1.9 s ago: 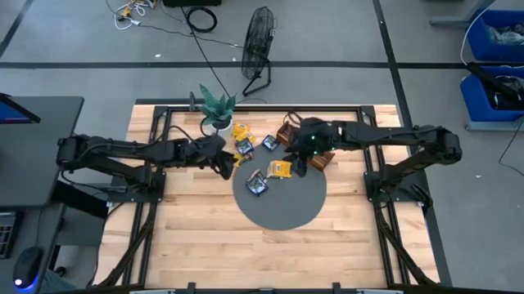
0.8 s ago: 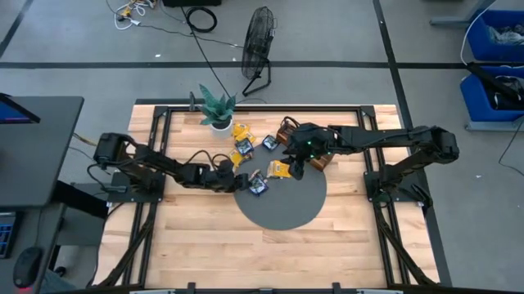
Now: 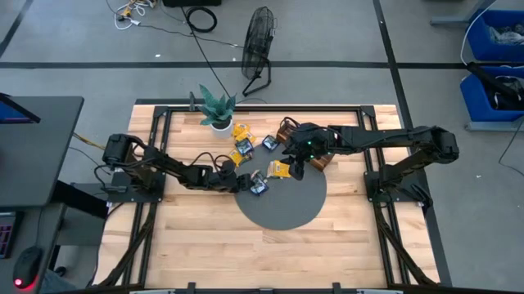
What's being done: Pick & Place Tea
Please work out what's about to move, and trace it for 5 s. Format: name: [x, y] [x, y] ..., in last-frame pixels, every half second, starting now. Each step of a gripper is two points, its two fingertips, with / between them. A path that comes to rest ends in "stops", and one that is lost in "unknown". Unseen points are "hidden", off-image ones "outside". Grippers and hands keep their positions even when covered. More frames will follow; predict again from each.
dark blue tea packet: [257, 185] [257, 185] [257, 185] [260, 187] [259, 185] [258, 181] [257, 178] [257, 176] [256, 174] [257, 171] [263, 162]
robot's left gripper: [247, 184]/[255, 184] [248, 184]/[253, 184] [248, 184]/[251, 184] [251, 184]/[251, 184] [257, 178]/[257, 178] [252, 170]/[252, 170] [250, 174]/[250, 174] [249, 164]/[249, 164] [248, 164]/[248, 164] [248, 160]/[248, 160] [243, 147]/[243, 150]
robot's right gripper: [280, 162]/[282, 154] [280, 162]/[282, 154] [280, 161]/[282, 154] [280, 161]/[282, 154] [279, 164]/[281, 156] [276, 162]/[275, 153] [258, 171]/[257, 160] [256, 170]/[257, 160] [254, 166]/[255, 160] [255, 165]/[255, 165] [265, 155]/[265, 155]

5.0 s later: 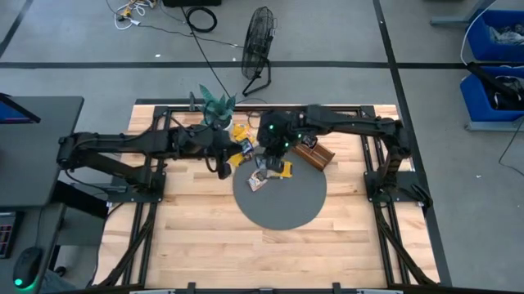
dark blue tea packet: [263, 162] [291, 127] [302, 136] [306, 139] [307, 141] [308, 142] [308, 143] [309, 144] [309, 145] hidden hidden
robot's left gripper: [243, 147]/[243, 150] [232, 144]/[233, 147] [232, 142]/[233, 144] [232, 142]/[233, 144] [231, 140]/[232, 142] [231, 140]/[232, 142] [231, 140]/[232, 142] [231, 140]/[232, 142] [231, 139]/[232, 142] [239, 145]/[242, 155] [250, 150]/[250, 165]
robot's right gripper: [265, 155]/[265, 155] [292, 123]/[292, 123] [304, 133]/[304, 133] [309, 135]/[309, 135] [310, 137]/[310, 137] [309, 137]/[309, 137] [310, 137]/[310, 137] [310, 138]/[311, 137] [305, 135]/[310, 131] [297, 133]/[302, 128] [293, 143]/[297, 138]

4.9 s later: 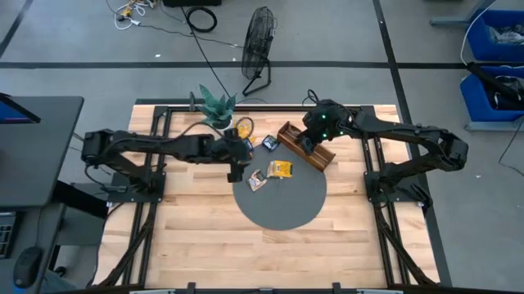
dark blue tea packet: [244, 147] hidden hidden hidden hidden hidden hidden [253, 145] [257, 177] [258, 186] [259, 188]
robot's left gripper: [249, 149]/[250, 164] [249, 146]/[250, 158] [250, 147]/[252, 156] [250, 150]/[252, 158] [251, 151]/[252, 155] [253, 156]/[253, 156] [254, 158]/[254, 158] [254, 151]/[254, 151] [260, 164]/[260, 164] [252, 169]/[252, 172] [245, 177]/[252, 182]
robot's right gripper: [294, 142]/[297, 137] [291, 152]/[294, 147] [290, 155]/[293, 149] [290, 156]/[293, 151] [290, 157]/[293, 151] [290, 157]/[293, 151] [289, 155]/[291, 150] [283, 150]/[286, 146] [283, 148]/[285, 147] [280, 153]/[283, 150] [279, 155]/[283, 151]

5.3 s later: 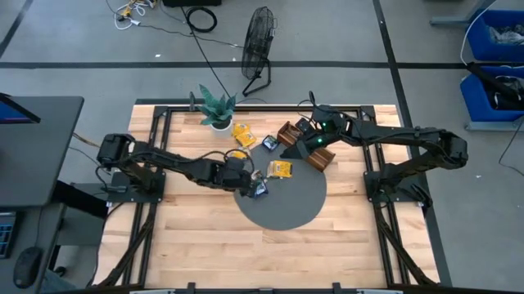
dark blue tea packet: [259, 188] [259, 188] [259, 188] [259, 188] [259, 188] [260, 186] [263, 182] [269, 172] [275, 164] [276, 164] [280, 162]
robot's left gripper: [241, 181]/[250, 185] [248, 188]/[257, 189] [250, 188]/[259, 189] [251, 187]/[257, 187] [254, 186]/[254, 186] [257, 186]/[257, 186] [260, 179]/[260, 179] [266, 169]/[266, 169] [276, 158]/[276, 158] [276, 159]/[276, 160] [267, 158]/[268, 159]

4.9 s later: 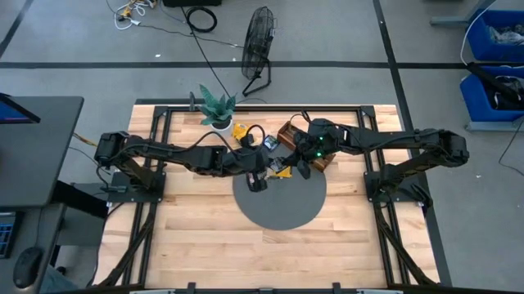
dark blue tea packet: [277, 165] [292, 152] [304, 143] [303, 144] [303, 144] [304, 145] stops
robot's left gripper: [272, 160]/[272, 161] [254, 148]/[254, 149] [252, 147]/[252, 148] [244, 148]/[244, 149] [244, 146]/[244, 147] [244, 145]/[244, 146] [244, 145]/[244, 146] [244, 145]/[244, 146] [244, 145]/[244, 146] [247, 144]/[248, 147] [259, 137]/[266, 141]
robot's right gripper: [283, 163]/[283, 163] [296, 144]/[296, 144] [307, 142]/[307, 142] [307, 143]/[307, 143] [308, 142]/[308, 142] [308, 145]/[308, 145] [308, 147]/[308, 147] [306, 151]/[308, 149] [312, 147]/[316, 144] [314, 140]/[317, 138] [308, 121]/[312, 119]

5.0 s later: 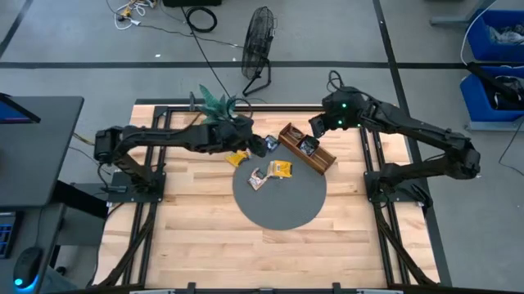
robot's left gripper: [259, 137]/[266, 141] [258, 148]/[266, 147] [260, 149]/[267, 145] [258, 144]/[264, 140] [261, 147]/[268, 144] [260, 142]/[267, 139] [262, 142]/[268, 139] [264, 146]/[270, 143] [265, 144]/[268, 143] [265, 141]/[266, 141] [265, 138]/[265, 138]

